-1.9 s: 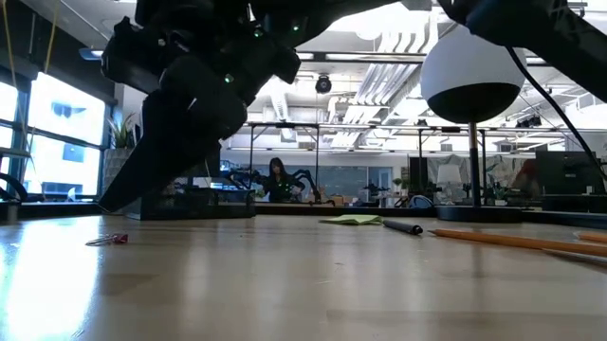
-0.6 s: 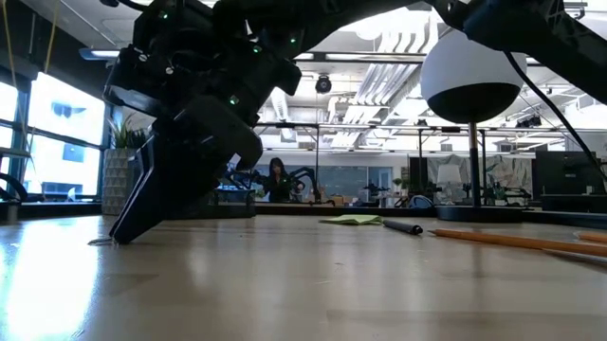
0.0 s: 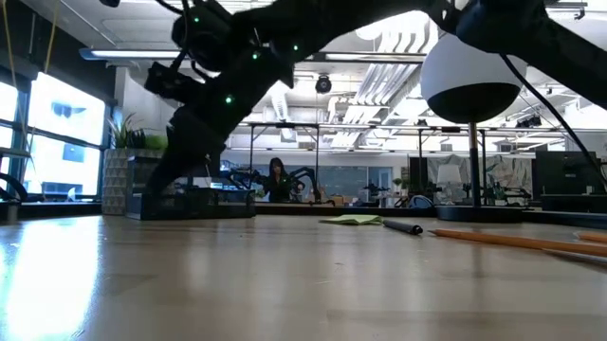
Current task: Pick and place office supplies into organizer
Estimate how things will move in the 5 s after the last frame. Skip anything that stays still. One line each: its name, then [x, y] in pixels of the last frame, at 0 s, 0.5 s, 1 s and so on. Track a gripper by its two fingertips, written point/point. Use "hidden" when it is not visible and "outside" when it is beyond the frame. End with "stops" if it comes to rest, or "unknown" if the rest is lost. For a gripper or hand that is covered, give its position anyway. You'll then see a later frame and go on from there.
robot's right gripper: [151, 184]/[153, 182] [151, 138]/[155, 138] [149, 131]/[153, 132] [165, 149]/[171, 149] [192, 141]/[201, 142] [271, 146]/[275, 147] [365, 167]/[363, 167] [406, 197]/[390, 192] [414, 226]/[396, 221] [406, 227]/[387, 221] [402, 235]/[396, 233]

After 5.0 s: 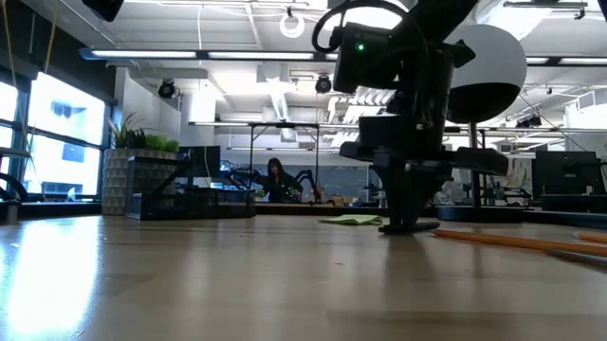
black pen: [409, 228] [339, 175] [268, 122] [198, 69] [166, 89] [172, 112] [175, 131] [170, 167] [169, 182] stops
robot's right gripper: [402, 235]/[396, 233] [311, 173]/[309, 172] [214, 43]/[215, 44] [199, 48]/[200, 50] [165, 69]/[168, 71] [172, 96]/[175, 98] [173, 104]/[179, 107] [168, 74]/[177, 82] [246, 115]/[249, 120] [305, 109]/[307, 112] [328, 94]/[329, 95]

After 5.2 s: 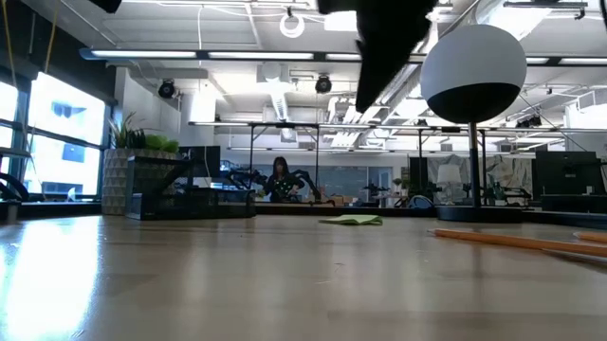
robot's left gripper: outside outside [79, 50]/[77, 44] outside outside outside outside outside outside outside outside
robot's right gripper: [358, 110]/[358, 113] [355, 115]/[358, 121] [355, 110]/[357, 112] [350, 124]/[353, 124] [343, 127]/[345, 128] [345, 129]/[346, 130] [347, 135]/[348, 135] [348, 138]/[348, 139] stops

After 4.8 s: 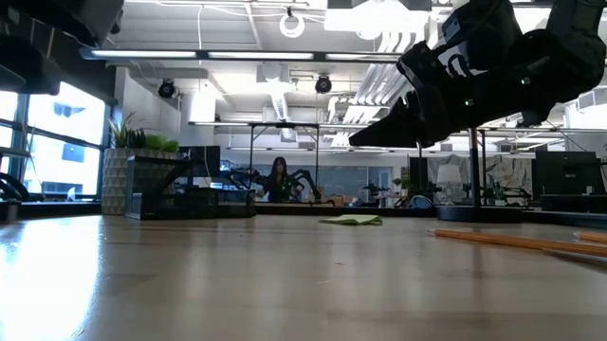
robot's left gripper: outside outside outside outside outside [89, 170]/[81, 173] [186, 145]/[185, 147] [161, 173]/[161, 175] [157, 174]/[158, 179] [209, 154]/[211, 158] [283, 75]/[278, 67]
robot's right gripper: [349, 142]/[349, 142] [351, 147]/[351, 147] [351, 148]/[351, 148] [351, 148]/[351, 148] [351, 148]/[351, 148] [351, 148]/[351, 149] [354, 156]/[354, 156] [356, 160]/[355, 160] [356, 161]/[356, 161] [357, 154]/[355, 156] [394, 137]/[386, 139]

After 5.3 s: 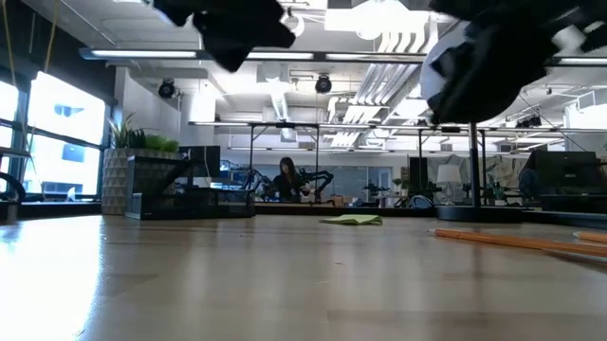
orange pencil: [529, 242] [529, 242] [529, 242] [529, 242] [529, 242] [529, 242] [515, 242] [507, 242] stops
robot's left gripper: [291, 36]/[282, 18] [257, 62]/[244, 45] [261, 60]/[248, 43] [260, 73]/[247, 57] [257, 80]/[244, 65] stops
robot's right gripper: [442, 122]/[430, 124] outside outside outside outside outside outside outside outside outside outside

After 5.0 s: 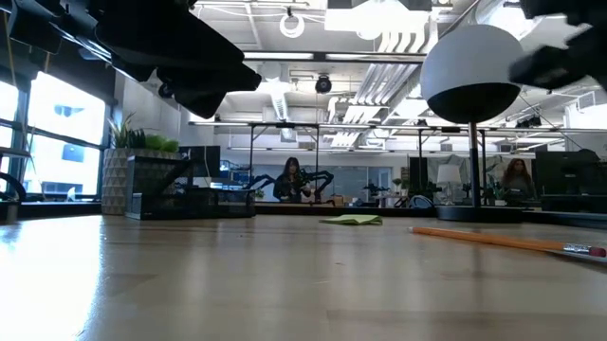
robot's left gripper: [256, 81]/[243, 67] [254, 86]/[241, 72] [254, 86]/[241, 71] [253, 89]/[239, 75] [253, 89]/[239, 75] [253, 89]/[239, 75] [253, 89]/[239, 75] [253, 89]/[239, 75] [253, 89]/[239, 75] [253, 89]/[239, 75] [269, 48]/[256, 30]
robot's right gripper: outside outside outside outside outside outside outside outside outside outside [569, 148]/[563, 148]

